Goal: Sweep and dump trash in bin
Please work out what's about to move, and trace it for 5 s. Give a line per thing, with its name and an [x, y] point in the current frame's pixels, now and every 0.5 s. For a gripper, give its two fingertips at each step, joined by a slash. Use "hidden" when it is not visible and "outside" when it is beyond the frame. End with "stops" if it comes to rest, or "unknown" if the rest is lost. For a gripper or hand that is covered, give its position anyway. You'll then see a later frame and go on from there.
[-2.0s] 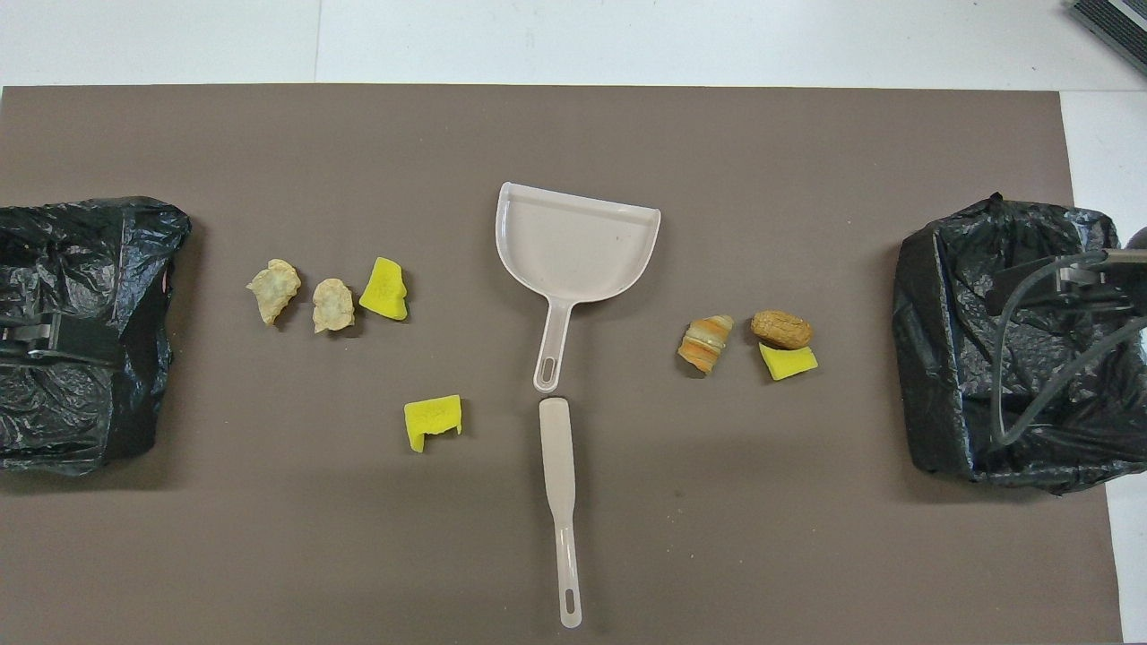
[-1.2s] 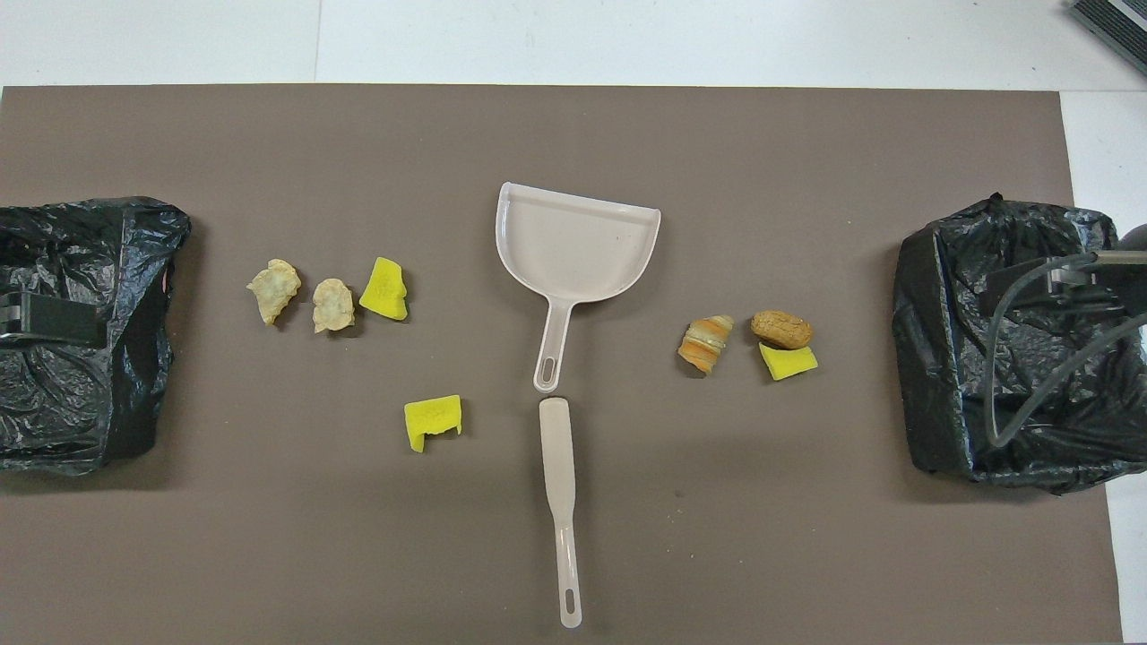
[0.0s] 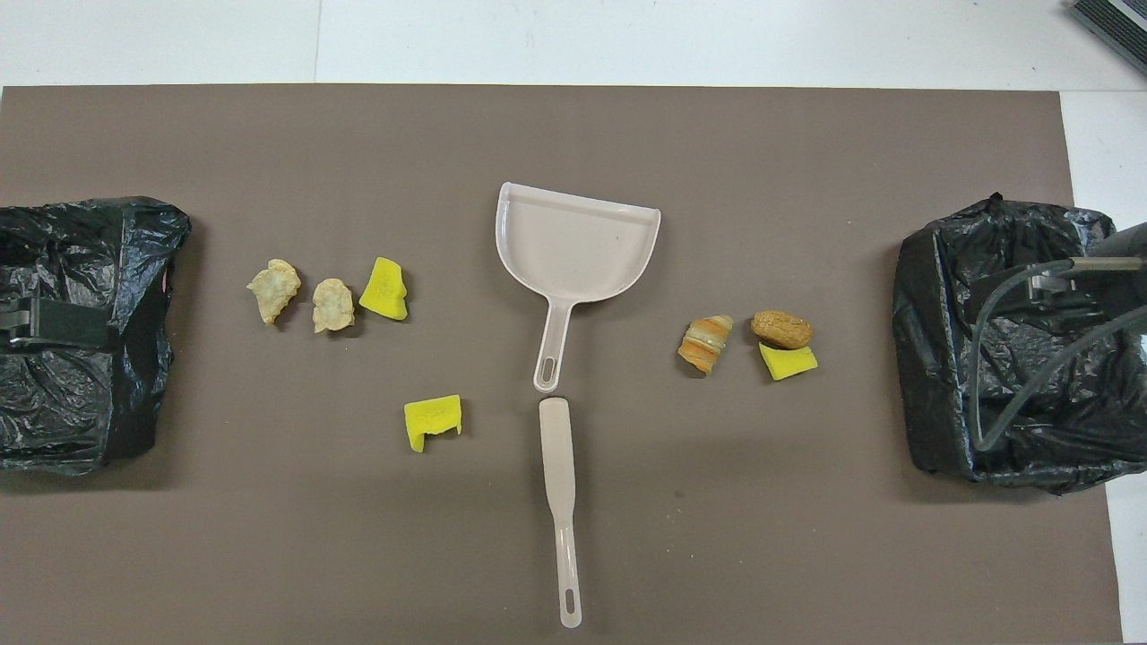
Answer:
robot's right gripper: [1071, 315]/[973, 310] [1066, 318]/[969, 313] [1059, 313]/[962, 309] [1057, 313]/[960, 310] [1048, 317]/[953, 314] [1033, 317]/[939, 316] [1026, 307]/[931, 306] [975, 301]/[883, 305] [853, 282]/[768, 279] [681, 290]/[608, 279] [597, 329]/[530, 319]

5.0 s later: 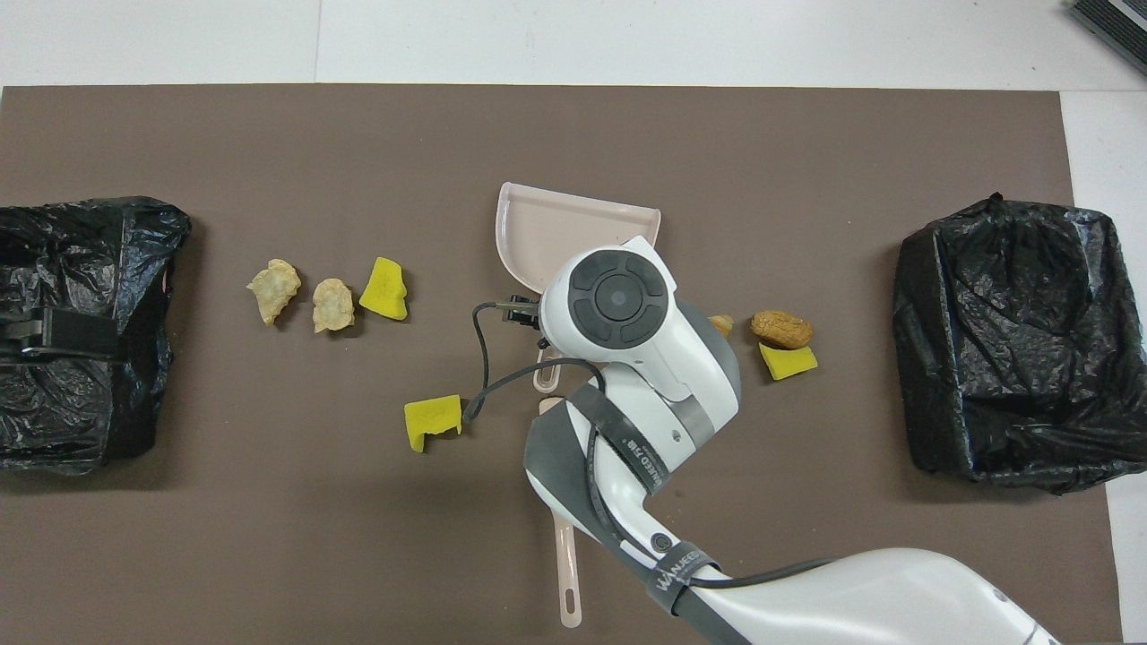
beige dustpan: [575, 258] [575, 258] [574, 260] [569, 251] [604, 224] [664, 194] [653, 232] [639, 252] [637, 260] stops
robot's left gripper: [114, 347]/[6, 359] [114, 347]/[6, 359] [114, 347]/[6, 359] [114, 347]/[6, 359] [116, 348]/[7, 360] [256, 409]/[158, 416] [423, 457]/[335, 464] [528, 520]/[450, 526] [562, 545]/[487, 550] [595, 570]/[524, 571] [600, 555]/[531, 555]
robot's right gripper: [600, 327]/[532, 316] [591, 337]/[540, 330] [583, 337]/[556, 335] [577, 337]/[556, 337] [620, 310]/[597, 312] [725, 271]/[703, 280] [734, 287]/[717, 302] [724, 293]/[712, 310] stops

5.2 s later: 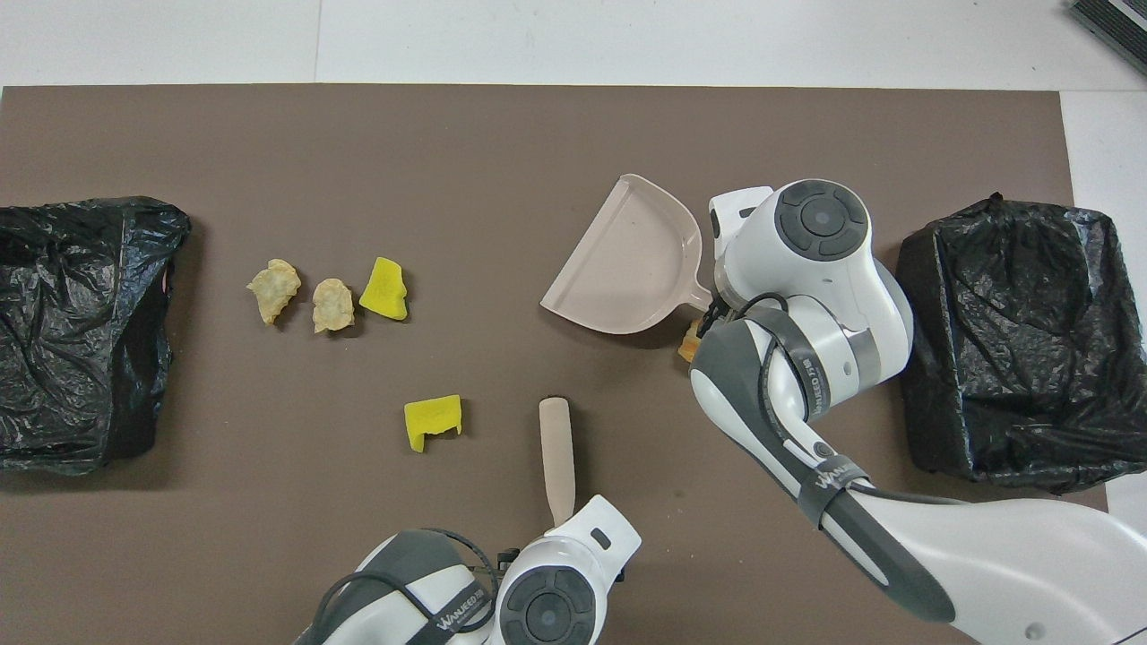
beige dustpan: [636, 263] [636, 263] [633, 265] [613, 322] [613, 333] [611, 335] [609, 335] [608, 335] [596, 334] stops
beige hand brush: [561, 507] [561, 509] [494, 477] [308, 388] [235, 342] [219, 293] [252, 304] [341, 319] [419, 354] [460, 380] [493, 399]
jagged pale bread piece: [272, 288] [272, 288] [272, 288] [272, 288] [272, 288] [272, 288] [294, 291] [379, 302] [456, 339] hidden hidden
rounded croissant piece: [333, 305] [333, 305] [333, 305] [333, 305] [333, 305] [333, 305] [340, 306] [407, 322] [485, 346] [522, 354] [551, 354]
yellow sponge chunk: [384, 290] [384, 290] [384, 290] [384, 290] [384, 290] [384, 290] [388, 290] [436, 285] [485, 285] [501, 287] [511, 291]
robot's left gripper: [589, 554]/[537, 553] [568, 552]/[550, 551] [508, 523]/[488, 523] [318, 435]/[297, 437] [212, 363]/[191, 366] [229, 336]/[210, 338] [259, 346]/[240, 348] [360, 359]/[342, 362] [437, 395]/[418, 396] [459, 420]/[440, 420] [511, 452]/[492, 452]
robot's right gripper: [723, 298]/[713, 316] [723, 298]/[713, 316] [721, 299]/[711, 317] [706, 318]/[703, 339] [701, 323]/[701, 345] [702, 323]/[701, 345] [701, 324]/[700, 346] [698, 323]/[698, 345] [685, 325]/[684, 346] stops

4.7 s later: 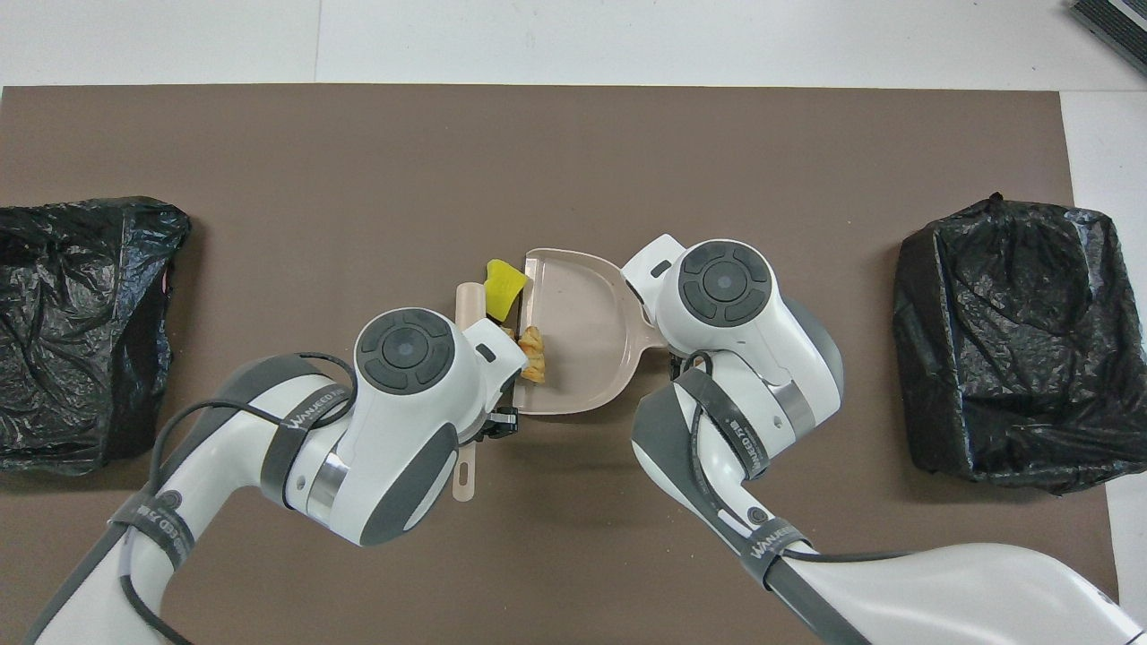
beige dustpan: [590, 333] [590, 333] [590, 333] [587, 337] [585, 344] [585, 347] [600, 355] stops
beige hand brush: [470, 387] [505, 405] [426, 439] [396, 481] [434, 475] [488, 436] [521, 401] [462, 389] [375, 356] [431, 396] [509, 436]
jagged pale bread piece: hidden hidden [516, 366] [518, 373] [519, 382] [536, 388] [554, 396] [562, 402] [563, 403] stops
rounded croissant piece: [529, 355] [563, 353] [563, 353] [561, 358] [561, 365] [572, 369] [590, 376] [598, 378] stops
yellow sponge chunk: [504, 288] [514, 292] [426, 325] [395, 352] [401, 348] [440, 334] [460, 330] [461, 330] [461, 330] [475, 331] [532, 335]
notched yellow-green sponge piece: hidden hidden [432, 419] [432, 419] [462, 401] [498, 375] [528, 359] [513, 367] [503, 376] [510, 380] [543, 384]
robot's left gripper: [477, 430]/[458, 430] [515, 447]/[496, 447] [442, 471]/[421, 477] [405, 533]/[386, 540] [462, 513]/[444, 520] [521, 476]/[503, 483] [555, 429]/[538, 437] [471, 437]/[451, 439] [367, 395]/[347, 395] [441, 442]/[423, 442] [528, 473]/[511, 476]

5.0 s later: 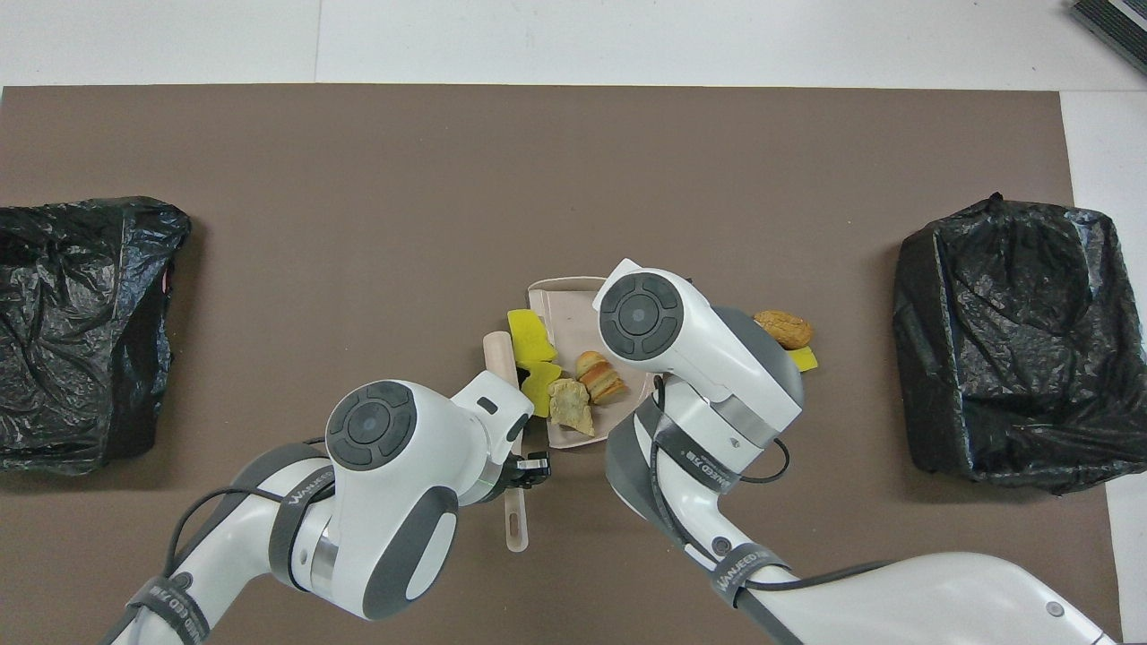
beige dustpan: [608, 357] [609, 357] [608, 345] [606, 335] [610, 325] [622, 311] [692, 281] [823, 265] [976, 279] [1056, 306] [1082, 317]
beige hand brush: [507, 437] [530, 423] [539, 429] [543, 437] [516, 430] [486, 472] [514, 520] [541, 526] [551, 517] stops
jagged pale bread piece: [570, 405] [584, 398] [584, 385] [586, 376] [590, 366] [603, 353] [678, 326] [818, 310] [977, 323] [1065, 349] [1068, 360]
rounded croissant piece: [599, 378] [620, 373] [619, 363] [614, 352] [616, 341] [629, 328] [699, 297] [832, 280] [985, 290] [1076, 314] [1094, 324]
yellow sponge chunk: [530, 337] [552, 321] [541, 311] [550, 300] [566, 288] [578, 273] [646, 244] [787, 229] [942, 242] [1026, 267] [1049, 277]
notched yellow-green sponge piece: [541, 385] [561, 373] [565, 358] [569, 358] [564, 363] [570, 353] [643, 330] [784, 318] [943, 336] [1026, 363] [1031, 371]
robot's left gripper: [523, 477]/[505, 480] [550, 461]/[533, 465] [558, 476]/[541, 480] [561, 472]/[542, 472] [528, 480]/[508, 479] [493, 518]/[471, 519] [535, 567]/[514, 570] [557, 573]/[538, 575] [563, 562]/[544, 563] [567, 553]/[540, 555] [561, 488]/[493, 503]
robot's right gripper: [697, 327]/[701, 348] [697, 326]/[700, 347] [702, 323]/[703, 345] [695, 324]/[695, 345] [699, 318]/[699, 339] [714, 303]/[714, 324] [790, 264]/[791, 286] [939, 238]/[943, 261] [1101, 234]/[1107, 258] outside outside

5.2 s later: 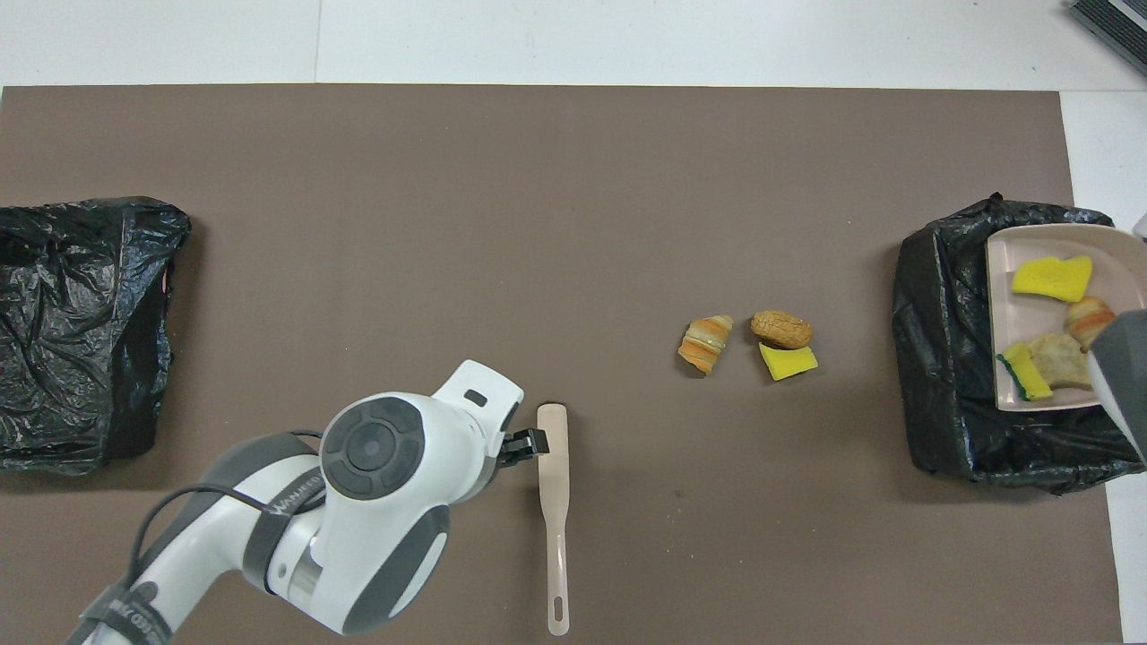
beige dustpan: [1088, 317] [1104, 328] [1125, 323] [1128, 322] [1108, 322] [1026, 326] [921, 302] [809, 258] [714, 236] [597, 255] [572, 263]
jagged pale bread piece: [1061, 360] [1008, 385] [1014, 391] [1013, 389] [1013, 389] hidden [1013, 389] hidden [1013, 389] stops
rounded croissant piece: [1093, 324] [1049, 344] [1008, 340] [980, 337] [980, 337] hidden [980, 337] hidden hidden [980, 337] [980, 337]
notched yellow-green sponge piece: [1025, 371] [975, 382] [984, 389] [982, 394] [982, 394] [980, 398] [977, 398] hidden hidden [977, 398] [977, 398]
robot's left gripper: [527, 448]/[459, 467] [408, 409]/[336, 426] [294, 397]/[220, 407] [222, 364]/[139, 372] [159, 361]/[63, 372] [123, 371]/[20, 383] [102, 386]/outside [88, 378]/outside stops
robot's right gripper: outside outside outside outside outside outside [1048, 312]/[1043, 337] [915, 320]/[900, 340] [776, 329]/[754, 339] [628, 353]/[605, 357] [575, 357]/[553, 358]

